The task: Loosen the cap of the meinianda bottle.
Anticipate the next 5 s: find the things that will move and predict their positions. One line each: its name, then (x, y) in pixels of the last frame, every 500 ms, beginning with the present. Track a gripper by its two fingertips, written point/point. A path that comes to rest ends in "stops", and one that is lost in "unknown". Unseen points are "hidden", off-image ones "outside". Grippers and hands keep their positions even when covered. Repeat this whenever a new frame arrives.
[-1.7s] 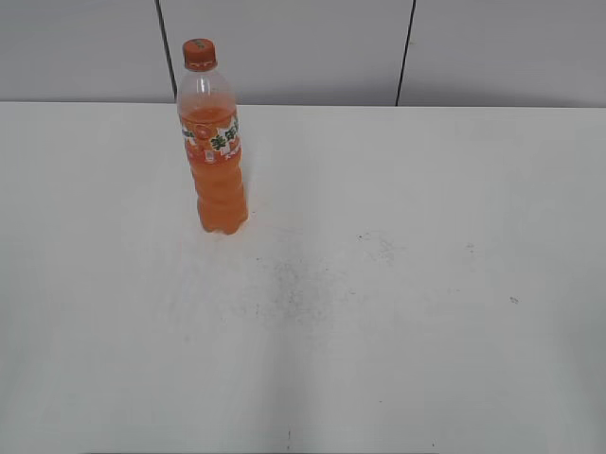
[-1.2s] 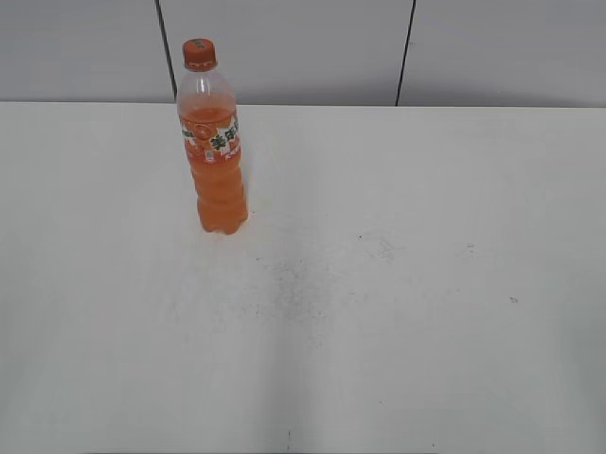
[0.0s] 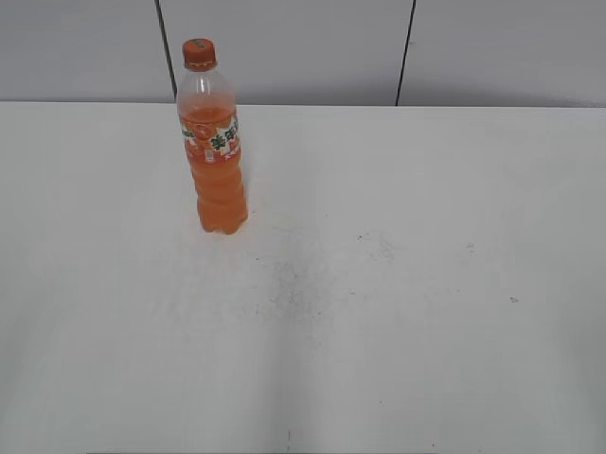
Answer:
orange soda bottle: (214, 148) (214, 148) (214, 148) (214, 148) (214, 147) (214, 147) (215, 147) (254, 159) (347, 189) (394, 205) (400, 208)
orange bottle cap: (199, 53) (199, 53) (199, 53) (199, 53) (199, 53) (200, 53) (200, 52) (246, 63) (355, 91) (412, 108) (420, 111)
robot's left gripper: outside outside outside outside (84, 111)/(95, 131) (189, 161)/(194, 185) (220, 158)/(227, 182) (247, 168)/(252, 188) (351, 203)/(357, 228) (396, 223)/(404, 250) (400, 225)/(409, 252)
robot's right gripper: outside outside outside outside outside outside outside outside outside outside (472, 64)/(512, 54)

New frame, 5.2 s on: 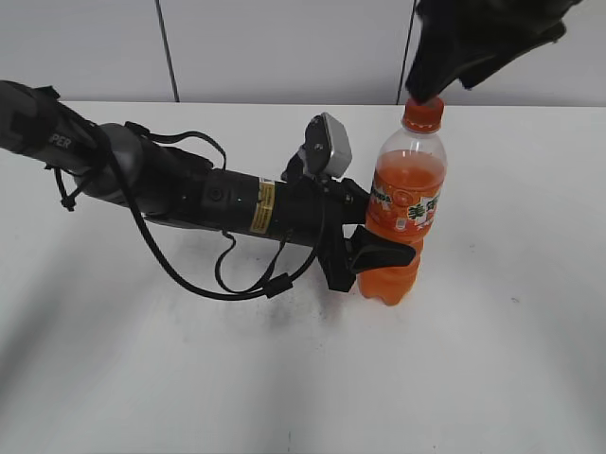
robot's right gripper: (422, 91)/(462, 78) (405, 124)/(442, 111) (424, 126)/(435, 108) (445, 125)/(436, 100) (433, 105)/(446, 60) (412, 87)/(461, 80) (408, 108)/(444, 103) (421, 119)/(434, 102) (429, 123)/(426, 96) (424, 88)/(451, 50) (405, 101)/(460, 97)

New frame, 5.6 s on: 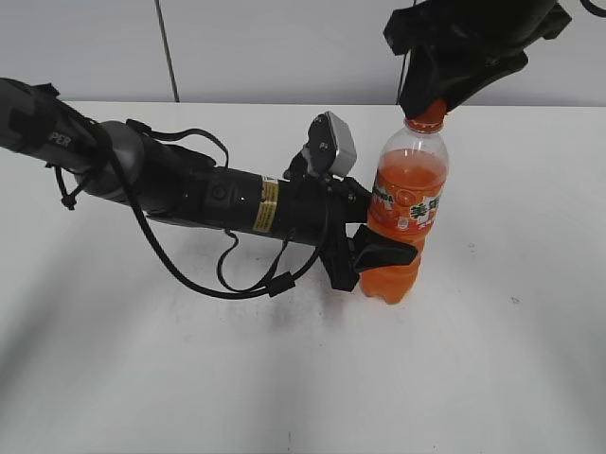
robot's right gripper: (415, 111)/(439, 105) (422, 99)/(424, 77) (419, 123)/(430, 84) (426, 83)/(481, 75) (412, 103)/(452, 97) (418, 113)/(438, 101) (432, 120)/(432, 97) (430, 86)/(454, 45) (411, 86)/(465, 83) (410, 103)/(437, 100) (423, 119)/(427, 97)

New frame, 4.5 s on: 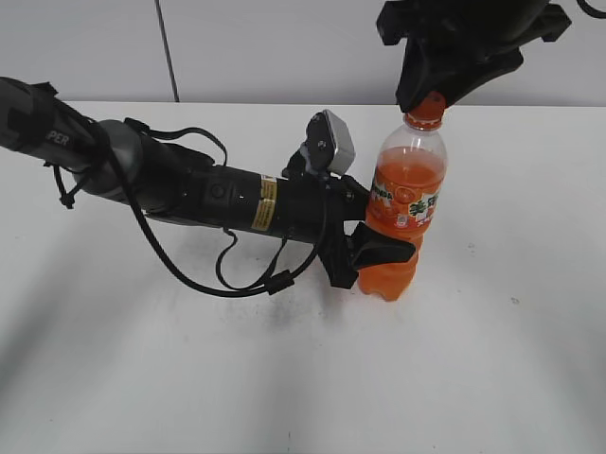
robot's right gripper: (411, 103)/(438, 100) (424, 119)/(427, 97) (418, 123)/(428, 72) (424, 60)/(479, 55) (401, 113)/(444, 108) (413, 122)/(426, 106) (416, 135)/(417, 99) (407, 79)/(447, 56) (398, 105)/(452, 102) (412, 112)/(437, 109) (428, 120)/(427, 98)

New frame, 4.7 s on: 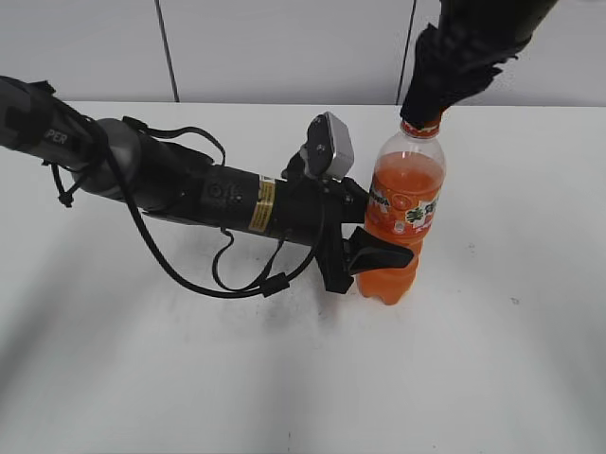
robot's right gripper: (418, 119)/(431, 103) (428, 120)/(427, 98) (429, 120)/(433, 70) (415, 81)/(473, 74) (405, 116)/(447, 111) (418, 123)/(428, 105) (431, 124)/(425, 100) (431, 124)/(422, 83) (419, 59)/(463, 47) (407, 116)/(452, 106) (413, 117)/(433, 107)

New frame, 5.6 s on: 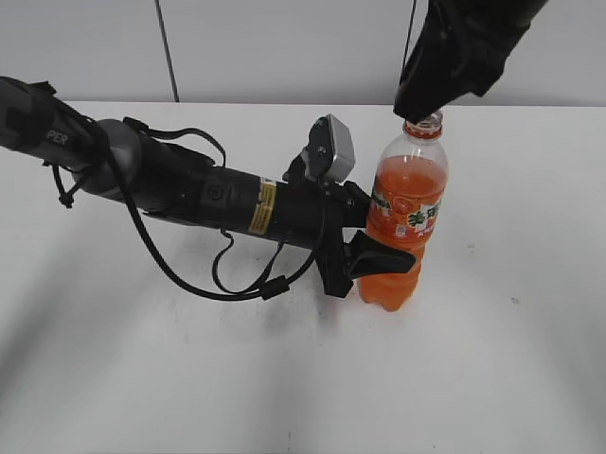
orange soda bottle: (404, 214) (404, 213) (403, 208) (397, 189) (391, 181) stops
orange bottle cap: (423, 98) hidden hidden (539, 194) (503, 220) (487, 229) (478, 236) stops
robot's left gripper: (402, 230)/(409, 258) (402, 230)/(409, 258) (401, 226)/(409, 253) (391, 205)/(404, 229) (387, 199)/(401, 222) (387, 199)/(401, 222) (387, 199)/(401, 223) (357, 202)/(370, 241) (282, 187)/(286, 222) (84, 59)/(125, 87) outside/(29, 121)
robot's right gripper: (408, 107)/(411, 86) (511, 35)/(531, 22) (577, 123)/(603, 117) (513, 202)/(536, 199) (488, 219)/(509, 217) (473, 230)/(513, 228) (471, 232)/(517, 230) (472, 232)/(518, 230) (492, 175)/(541, 165) (516, 60)/(567, 39) outside

